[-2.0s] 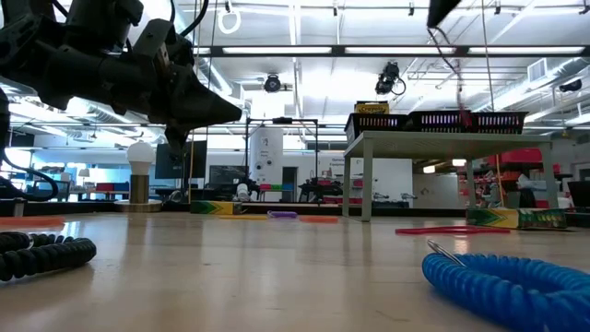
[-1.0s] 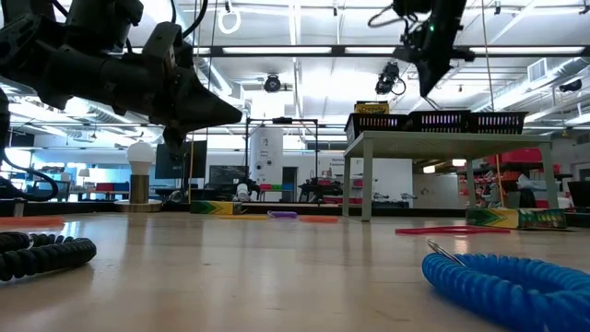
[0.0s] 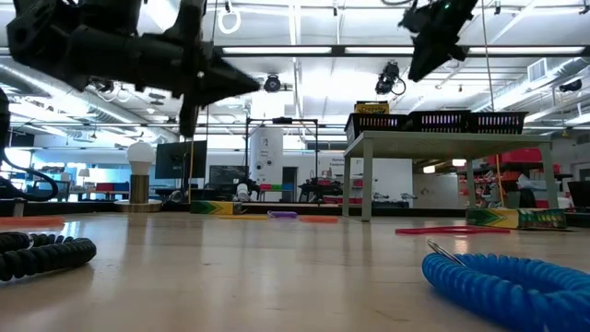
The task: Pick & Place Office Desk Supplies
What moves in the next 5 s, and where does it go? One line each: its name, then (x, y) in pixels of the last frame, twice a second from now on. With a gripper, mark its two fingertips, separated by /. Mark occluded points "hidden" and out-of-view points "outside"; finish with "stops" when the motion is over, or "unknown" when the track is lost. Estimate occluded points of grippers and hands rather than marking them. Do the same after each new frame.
purple coil keychain: (282, 214) (282, 214) (282, 214) (282, 214) (282, 214) (281, 214) (278, 214) (276, 214) (279, 201) (285, 185) (312, 168)
robot's left gripper: (258, 91)/(259, 89) (279, 115)/(280, 114) (239, 137)/(240, 137) (215, 163)/(215, 163) (229, 162)/(231, 159) (249, 177)/(254, 174) (275, 197)/(281, 195) (272, 211)/(278, 209) (258, 211)/(259, 212) (275, 183)/(276, 183) (303, 169)/(304, 168)
robot's right gripper: (409, 79)/(414, 82) (407, 55)/(408, 58) (404, 39)/(404, 39) (400, 44)/(400, 44) (379, 48)/(380, 48) (389, 39)/(389, 40) (387, 47)/(388, 47) (388, 48)/(388, 48) (388, 48)/(388, 48) (383, 67)/(383, 68) (346, 137)/(355, 152)

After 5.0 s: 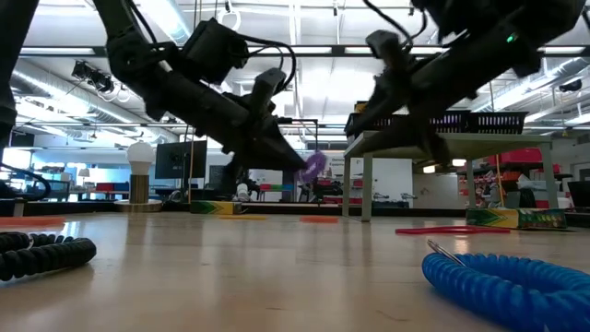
purple coil keychain: (312, 168) (323, 163) (338, 150) (371, 113) (438, 69) (479, 95) hidden hidden hidden hidden hidden
robot's left gripper: (303, 169)/(304, 168) (318, 161)/(318, 160) (317, 160)/(320, 153) (304, 153)/(310, 139) (305, 149)/(310, 139) (305, 149)/(310, 139) (306, 149)/(311, 138) (306, 149)/(311, 139) (305, 151)/(309, 141) (304, 151)/(309, 143) (319, 134)/(319, 134)
robot's right gripper: (346, 137)/(355, 152) (327, 161)/(336, 174) (334, 158)/(336, 162) (372, 113)/(374, 116) (451, 59)/(453, 60) (481, 97)/(484, 97) (488, 117)/(494, 116) (471, 113)/(484, 112) (435, 93)/(436, 94) (456, 101)/(456, 102) (562, 137)/(562, 139)

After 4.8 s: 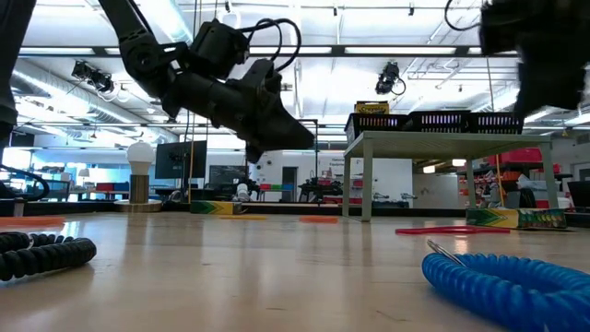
red rubber band: hidden hidden hidden hidden hidden (492, 47) (428, 81) (431, 112) hidden hidden hidden
robot's left gripper: (310, 145)/(312, 140) (318, 134)/(318, 133) (297, 147)/(297, 147) (299, 149)/(299, 149) (299, 149)/(299, 149) (300, 151)/(300, 151) (300, 154)/(300, 153) (301, 154)/(301, 154) (301, 154)/(301, 154) (301, 135)/(301, 135) (267, 126)/(267, 126)
robot's right gripper: (516, 121)/(516, 122) outside outside outside outside (486, 48)/(486, 48) (424, 57)/(424, 57) (422, 111)/(422, 111) (419, 112)/(431, 113) (414, 76)/(421, 79) (396, 56)/(397, 57)

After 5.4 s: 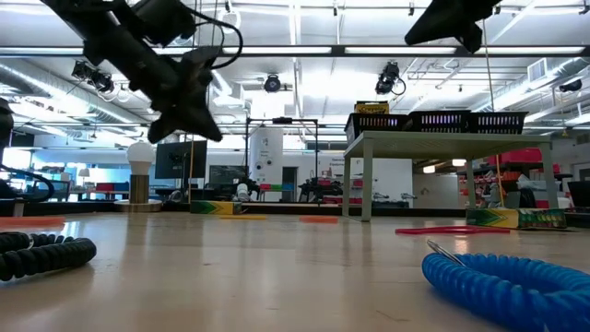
yellow rubber band: (242, 217) (242, 217) (242, 217) (242, 217) (245, 199) (270, 155) (311, 98) (309, 73) (308, 76) (315, 75) (346, 80)
robot's left gripper: (224, 137)/(224, 136) (207, 175)/(210, 173) (230, 202)/(242, 197) (227, 218)/(233, 218) (235, 191)/(235, 191) (267, 141)/(267, 141) (302, 92)/(302, 92) (311, 59)/(311, 58) (312, 53)/(312, 53) (311, 57)/(311, 56) (300, 74)/(304, 60)
robot's right gripper: (406, 43)/(406, 44) (407, 46)/(408, 47) (407, 47)/(408, 48) (407, 46)/(407, 47) (406, 46)/(407, 47) (405, 48)/(406, 49) (370, 62)/(376, 72) (320, 43)/(329, 65) (311, 54)/(318, 70) (313, 59)/(313, 60) (328, 38)/(328, 38)

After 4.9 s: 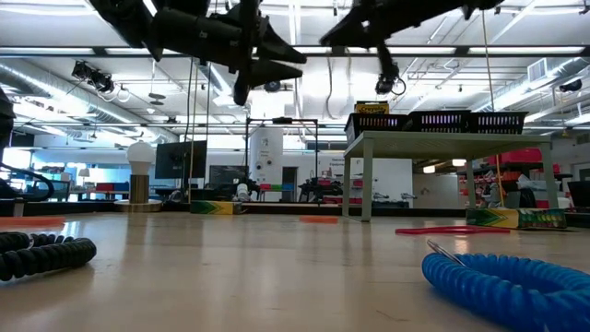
yellow rubber band: (337, 78) (378, 88) (411, 95) hidden hidden hidden hidden hidden hidden hidden hidden
robot's left gripper: (303, 72)/(307, 60) (298, 67)/(301, 56) (300, 61)/(300, 59) (294, 79)/(295, 78) (275, 119)/(275, 118) (243, 138)/(244, 137) (228, 149)/(234, 147) (229, 150)/(235, 147) (226, 152)/(231, 151) (222, 186)/(225, 186) (227, 202)/(227, 207)
robot's right gripper: (321, 43)/(321, 43) (372, 29)/(372, 29) (408, 87)/(408, 87) (418, 119)/(425, 121) (407, 100)/(427, 106) (409, 112)/(431, 118) (402, 113)/(428, 125) (409, 90)/(433, 100) (420, 84)/(435, 91) (390, 32)/(392, 34) (383, 21)/(383, 22)

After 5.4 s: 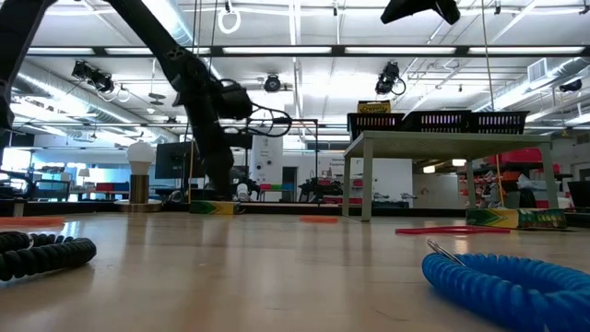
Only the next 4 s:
green and yellow crayon box: (216, 207) (216, 207) (215, 207) (215, 207) (232, 191) (261, 198) (279, 215) (283, 215) (284, 216)
robot's left gripper: (228, 195)/(228, 196) (230, 181)/(233, 181) (230, 198)/(241, 199) (230, 204)/(231, 204) (228, 181)/(228, 181) (254, 114)/(254, 114) (262, 151)/(260, 149) (263, 207)/(263, 207) (229, 201)/(229, 201)

